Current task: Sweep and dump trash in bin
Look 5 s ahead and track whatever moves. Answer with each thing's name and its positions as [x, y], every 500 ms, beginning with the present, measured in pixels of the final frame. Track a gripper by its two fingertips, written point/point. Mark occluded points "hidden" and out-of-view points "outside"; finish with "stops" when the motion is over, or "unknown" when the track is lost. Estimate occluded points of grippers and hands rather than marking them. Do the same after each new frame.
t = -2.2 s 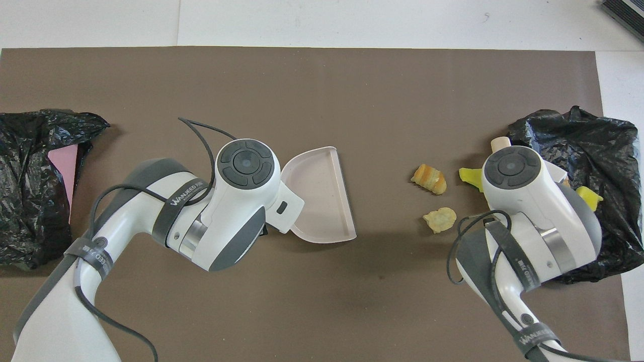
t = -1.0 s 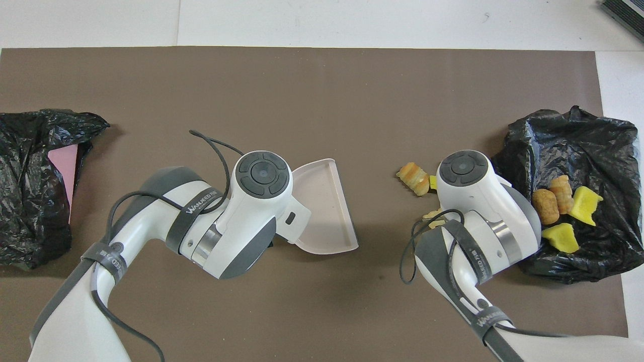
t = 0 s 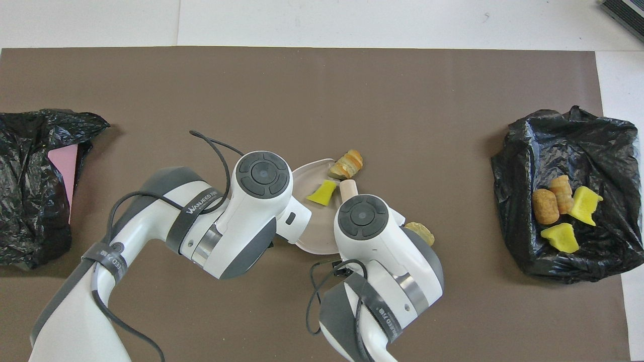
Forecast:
pale pink dustpan: [308, 210] [308, 210] [308, 210] [308, 210] [308, 210] [309, 211] [313, 215] [320, 224] [319, 229] stops
beige hand brush: [355, 231] [353, 215] [372, 179] [372, 163] [363, 180] [342, 213] [379, 214] [422, 234] [442, 236] [446, 240] [380, 253]
striped pastry piece: [347, 165] [345, 165] [344, 166] [344, 166] [337, 173] [321, 190] [323, 194] [333, 203] [333, 207] [331, 207] [327, 209]
rounded golden pastry piece: [419, 235] [419, 236] hidden hidden [419, 236] [419, 236] hidden [419, 236] [416, 237] [417, 237] [354, 240]
yellow sponge scrap: [323, 192] [304, 194] [304, 194] [304, 194] [303, 194] [302, 196] [305, 203] [312, 213] [312, 218] stops
robot's left gripper: [260, 228]/[257, 215] [260, 228]/[257, 216] [260, 229]/[257, 216] [260, 229]/[257, 216] [260, 229]/[257, 216] [262, 230]/[259, 218] [264, 232]/[261, 220] [272, 239]/[269, 226] [272, 246]/[270, 233] stops
robot's right gripper: [371, 271]/[361, 273] [367, 263]/[355, 266] [394, 204]/[384, 207] [392, 192]/[382, 195] [389, 207]/[379, 211] [375, 246]/[366, 251] [418, 257]/[407, 260] [446, 273]/[434, 275] [457, 276]/[445, 277] [471, 276]/[461, 278] [380, 297]/[369, 298]

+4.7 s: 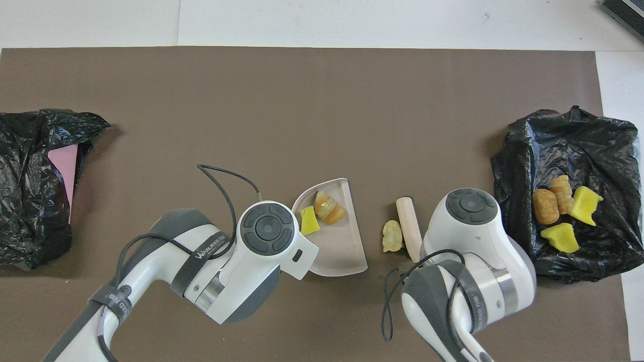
pale pink dustpan: [317, 230] [313, 229] [297, 211] [262, 190] [183, 173] [88, 182] [34, 196] hidden hidden hidden hidden
beige hand brush: [418, 249] [353, 258] [351, 275] [338, 296] [319, 319] [318, 327] [320, 324] stops
striped pastry piece: [329, 208] [324, 207] [309, 189] [276, 167] [205, 150] [116, 158] [50, 172] [19, 174] [11, 174] [35, 171] [35, 171]
rounded golden pastry piece: [392, 236] [324, 240] [308, 223] [273, 203] [198, 189] [106, 199] [51, 212] hidden hidden [18, 215] [18, 215]
yellow sponge scrap: [309, 220] [306, 219] [289, 201] [252, 179] [176, 162] [84, 170] [28, 183] hidden hidden [1, 175] hidden
robot's left gripper: [270, 248]/[268, 235] [269, 250]/[266, 237] [260, 237]/[258, 224] [213, 200]/[212, 187] [126, 183]/[125, 168] [10, 190]/[12, 175] outside outside outside outside outside
robot's right gripper: [433, 288]/[422, 290] [358, 298]/[347, 299] [369, 310]/[356, 310] [349, 333]/[337, 333] outside outside outside outside [336, 347]/[303, 344] [390, 283]/[344, 276] [494, 215]/[441, 207]

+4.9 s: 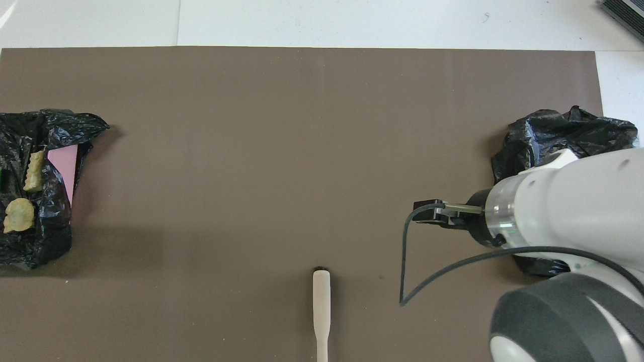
pale pink dustpan: hidden hidden [98, 187] [188, 181] [249, 169] [291, 162] [317, 173] [324, 186] stops
robot's left gripper: outside outside [21, 211]/[16, 195] [142, 227]/[129, 216] [219, 222]/[203, 215] [279, 208]/[264, 203] [315, 215]/[302, 213] [328, 227]/[309, 224] [303, 194]/[265, 195] [235, 151]/[196, 155] [171, 135]/[130, 137]
robot's right gripper: [473, 225]/[422, 216] [565, 203]/[504, 198] [584, 188]/[521, 185] [603, 189]/[539, 190] [605, 188]/[542, 191] [624, 193]/[560, 193] stops

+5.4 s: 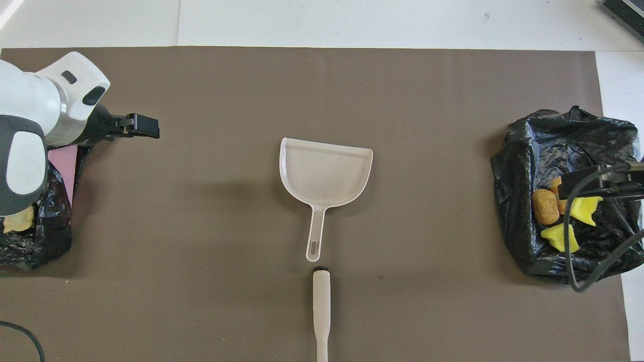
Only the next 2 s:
robot's left gripper: [155, 131]/[113, 134] [99, 136]/[52, 139] [62, 159]/[4, 158] [70, 177]/[14, 175] [69, 186]/[13, 184]

